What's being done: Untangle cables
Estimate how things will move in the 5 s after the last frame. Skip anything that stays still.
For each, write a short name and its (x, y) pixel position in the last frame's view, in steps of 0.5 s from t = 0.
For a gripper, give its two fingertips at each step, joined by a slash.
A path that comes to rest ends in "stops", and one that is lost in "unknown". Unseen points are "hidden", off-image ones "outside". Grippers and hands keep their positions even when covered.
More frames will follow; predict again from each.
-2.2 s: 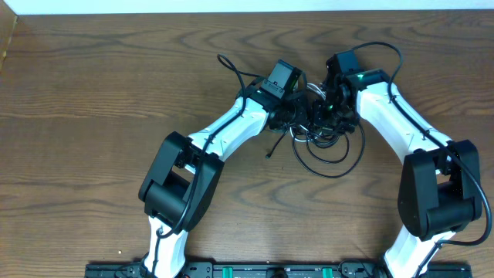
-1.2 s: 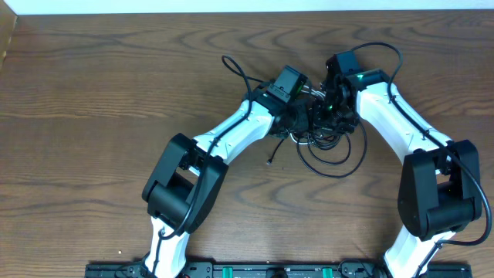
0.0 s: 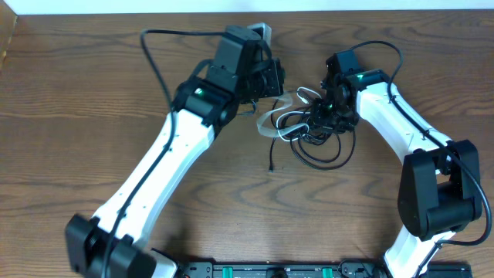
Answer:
robot's left gripper: (282, 72)/(284, 71) (271, 75)/(281, 74) (268, 118)/(285, 128) (284, 131)/(295, 143) (286, 130)/(293, 138) (289, 131)/(290, 132) (271, 94)/(272, 94) (261, 68)/(264, 69) (266, 89)/(277, 93) (285, 117)/(296, 127) (290, 117)/(300, 126)
robot's right gripper: (311, 127)/(321, 129) (310, 127)/(322, 129) (309, 127)/(323, 130) (309, 127)/(323, 130) (309, 127)/(324, 130) (309, 128)/(324, 131) (307, 127)/(325, 131) (302, 127)/(327, 131) (318, 107)/(350, 115) (333, 101)/(365, 111) (334, 105)/(365, 113)

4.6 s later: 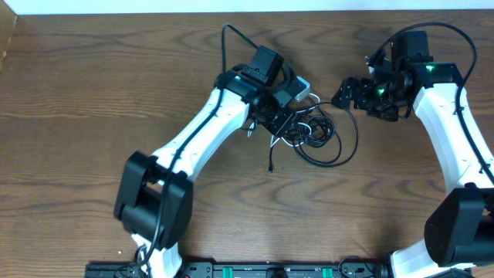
black cable: (313, 131) (313, 131) (312, 127) (308, 124) (298, 124) stops
white cable: (286, 124) (286, 124) (283, 118) (280, 114) stops
robot's left gripper: (287, 119)/(297, 129) (291, 117)/(300, 126) (297, 118)/(297, 118) (298, 89)/(300, 90) (296, 77)/(297, 78) (275, 86)/(283, 86) (285, 104)/(296, 104) (284, 113)/(295, 112) (284, 113)/(295, 112) (283, 114)/(294, 114) (282, 116)/(293, 116)
robot's right gripper: (333, 102)/(365, 111) (334, 105)/(365, 113) (334, 105)/(364, 113) (327, 107)/(358, 114) (320, 109)/(350, 114) (320, 106)/(350, 111) (322, 106)/(352, 110) stops

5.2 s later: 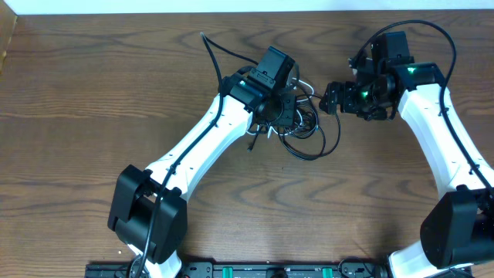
black cable: (298, 124) (298, 124) (298, 123) (298, 123) (297, 122) (277, 115) stops
white cable: (277, 114) (278, 114) (281, 114) (279, 114) (277, 112) (262, 104) (259, 110) stops
robot's left gripper: (282, 116)/(293, 117) (278, 117)/(296, 121) (276, 112)/(292, 118) (270, 107)/(284, 112) (274, 107)/(275, 107) (271, 57)/(272, 58) (270, 74)/(271, 74) (268, 80)/(278, 80) (253, 92)/(262, 90) (254, 95)/(264, 93) (256, 97)/(262, 95)
robot's right gripper: (321, 106)/(354, 111) (321, 105)/(354, 110) (320, 104)/(354, 109) (320, 104)/(354, 109) (320, 104)/(354, 109) (305, 103)/(338, 105) (302, 97)/(332, 102) (327, 95)/(358, 105) (327, 99)/(359, 108) stops

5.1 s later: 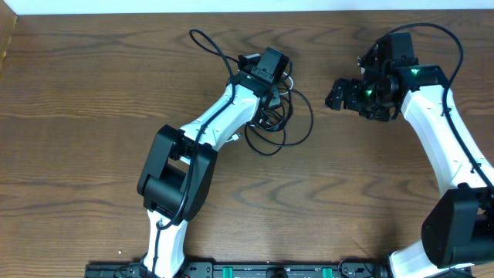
black cable: (274, 117) (274, 106) (267, 98) (267, 102) (268, 105) (281, 95) (317, 79) (352, 99) (368, 110) (366, 111) (363, 112)
white cable: (258, 112) (270, 92) (270, 87) (270, 89) (270, 91) (269, 82) (260, 74) (279, 97) (317, 111) stops
robot's left gripper: (257, 97)/(260, 96) (264, 78)/(265, 78) (267, 51)/(268, 51) (265, 54)/(267, 54) (267, 55)/(269, 55) (238, 63)/(240, 62) (180, 64)/(181, 64) (125, 66)/(126, 66) (164, 65)/(167, 64) (256, 77)/(273, 79) (304, 98)/(319, 108)
robot's right gripper: (327, 102)/(359, 111) (321, 99)/(353, 105) (295, 90)/(321, 92) (287, 92)/(305, 93) (272, 101)/(284, 96) (308, 91)/(308, 91) (392, 90)/(392, 90) (449, 103)/(449, 103) (433, 101)/(433, 101) (418, 95)/(445, 118) (416, 96)/(443, 119)

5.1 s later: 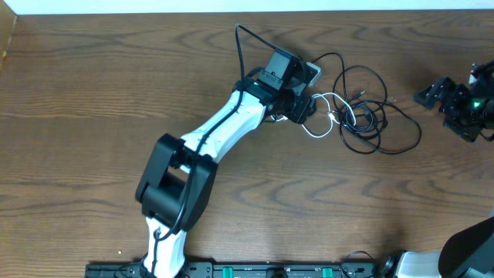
black cable: (363, 112) (363, 112) (363, 112) (363, 112) (362, 113) (362, 113) (362, 113) (358, 113) (355, 113) stops
white cable: (314, 113) (319, 103) (328, 86) (317, 96) (303, 127) (307, 121) (307, 121) (313, 111) (319, 101) (366, 90) (440, 79)
robot's left gripper: (301, 100)/(316, 110) (305, 105)/(306, 105) (307, 46)/(309, 47) (263, 17)/(265, 18) outside (221, 43)/(223, 43) (210, 46)/(212, 46) stops
robot's right gripper: (415, 96)/(443, 119) (411, 96)/(440, 118) (380, 92)/(411, 105) (354, 90)/(386, 96) (322, 90)/(354, 88) (310, 99)/(335, 103) (293, 108)/(316, 118) (297, 115)/(297, 115) (304, 61)/(304, 61) (398, 9)/(398, 9) outside

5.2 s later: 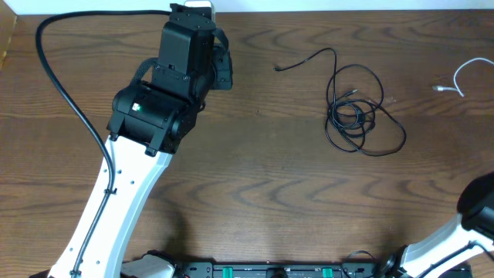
black cable: (353, 111) (353, 111) (353, 111) (353, 111) (353, 111) (353, 111) (354, 110) (357, 109) (359, 104) (333, 90) (318, 82)
white cable: (470, 74) (477, 85) (485, 96) (488, 100) (488, 101) (488, 101) (488, 101) (488, 101) (488, 101) hidden hidden
robot's left gripper: (212, 50)/(214, 50) (212, 50)/(214, 50) (215, 52)/(218, 52) (222, 56)/(235, 57) (277, 81)/(292, 84) (325, 104)/(338, 109) (332, 113)/(346, 118) (331, 105)/(345, 110) (343, 96)/(344, 96) (297, 90)/(298, 91) (293, 69)/(294, 69)
robot's right gripper: outside outside outside outside (466, 48)/(488, 76) (445, 54)/(472, 78) (438, 58)/(467, 81) (423, 61)/(452, 81) (417, 61)/(447, 80) (390, 61)/(421, 76) (313, 53)/(339, 54)

